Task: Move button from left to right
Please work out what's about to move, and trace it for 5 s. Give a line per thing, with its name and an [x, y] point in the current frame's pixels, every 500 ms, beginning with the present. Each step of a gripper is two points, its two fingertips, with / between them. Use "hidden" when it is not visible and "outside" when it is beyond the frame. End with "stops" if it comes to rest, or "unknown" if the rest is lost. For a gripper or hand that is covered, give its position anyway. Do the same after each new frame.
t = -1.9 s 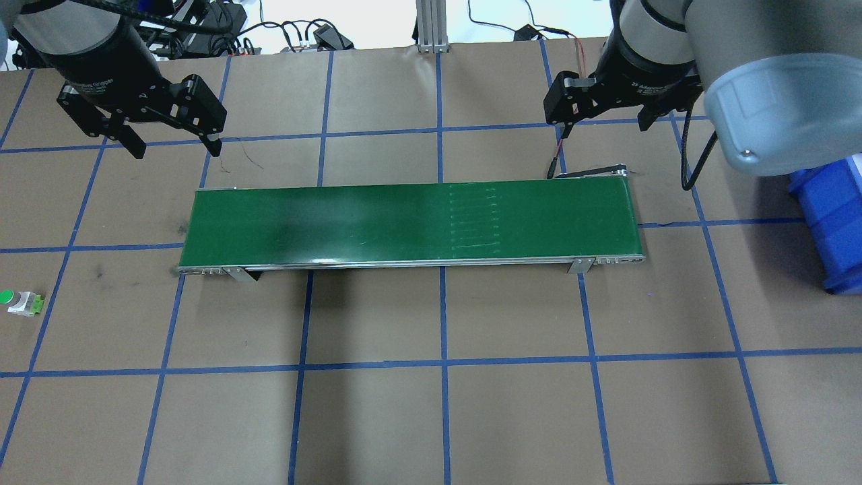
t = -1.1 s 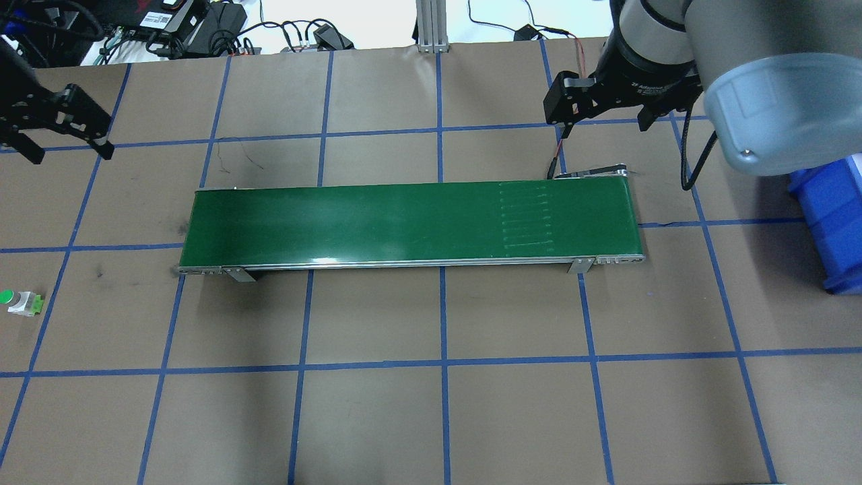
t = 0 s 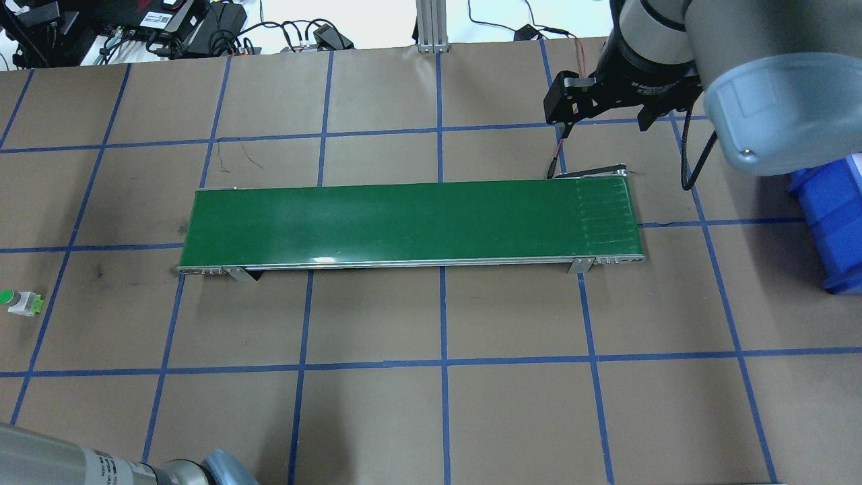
green push button with white body: [22, 303] [22, 303] [22, 303] [22, 303] [22, 303] [20, 304] [18, 304] [12, 300] [7, 254] [58, 207] [115, 200]
robot's left gripper: outside outside outside/[17, 299] outside/[33, 306] outside/[39, 310] [8, 312]/[37, 312] [25, 313]/[25, 313] [10, 312]/[10, 312] outside [62, 216]/[62, 216] [136, 201]/[136, 201]

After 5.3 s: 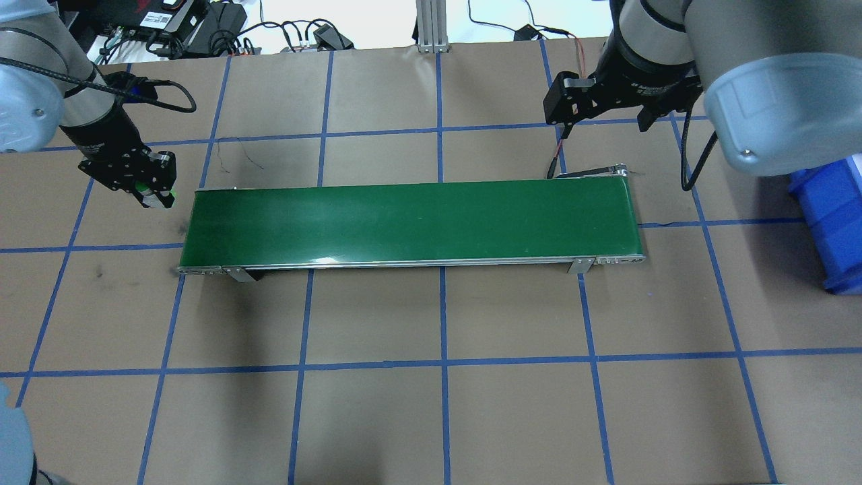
green push button with white body: [154, 195] [177, 208] [195, 216] [207, 219] [234, 215] [269, 214] [304, 213] [338, 212] [374, 211] [410, 210] [443, 208]
robot's left gripper: [159, 204]/[159, 204] [179, 215]/[179, 215] [199, 224]/[199, 224] [176, 223]/[223, 219] [186, 221]/[237, 211] [145, 186]/[208, 172] [100, 155]/[172, 144] [90, 140]/[163, 128] [89, 138]/[163, 126] stops
robot's right gripper: [565, 131]/[638, 125] [565, 131]/[638, 125] [565, 131]/[638, 125] [565, 132]/[638, 126] [565, 132]/[638, 126] [565, 132]/[638, 126] [558, 134]/[630, 129] [527, 138]/[590, 136] [495, 160]/[551, 166] [473, 166]/[525, 177] [458, 169]/[507, 185]

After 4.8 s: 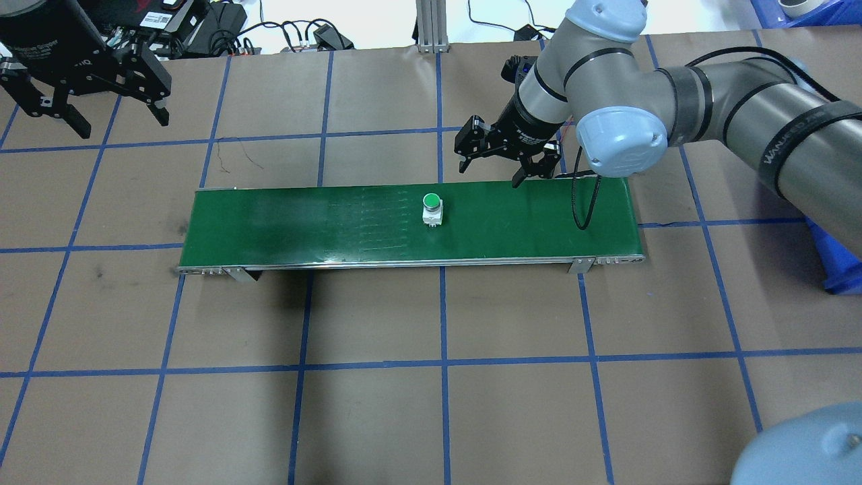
green push button with white body: [432, 209] [468, 207] [503, 207] [520, 207] [548, 185] [661, 140] [813, 132] hidden hidden hidden hidden
robot's right gripper: [462, 168]/[512, 183] [455, 177]/[503, 194] [494, 207]/[510, 211] [518, 218]/[518, 218] [543, 195]/[543, 195] [652, 151]/[652, 151] [817, 142]/[817, 142] outside outside outside outside

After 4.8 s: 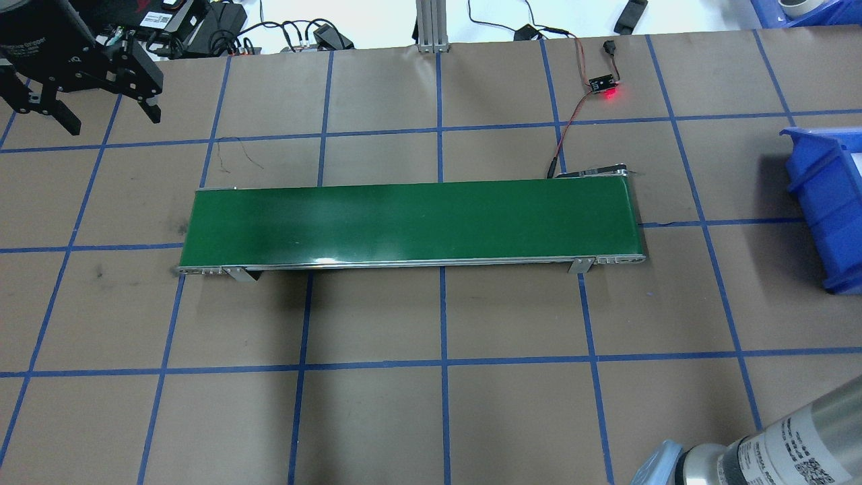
robot's right gripper: outside outside outside outside outside outside outside [827, 119]/outside [678, 93]/[750, 79] [568, 111]/[641, 99] [552, 114]/[624, 102]

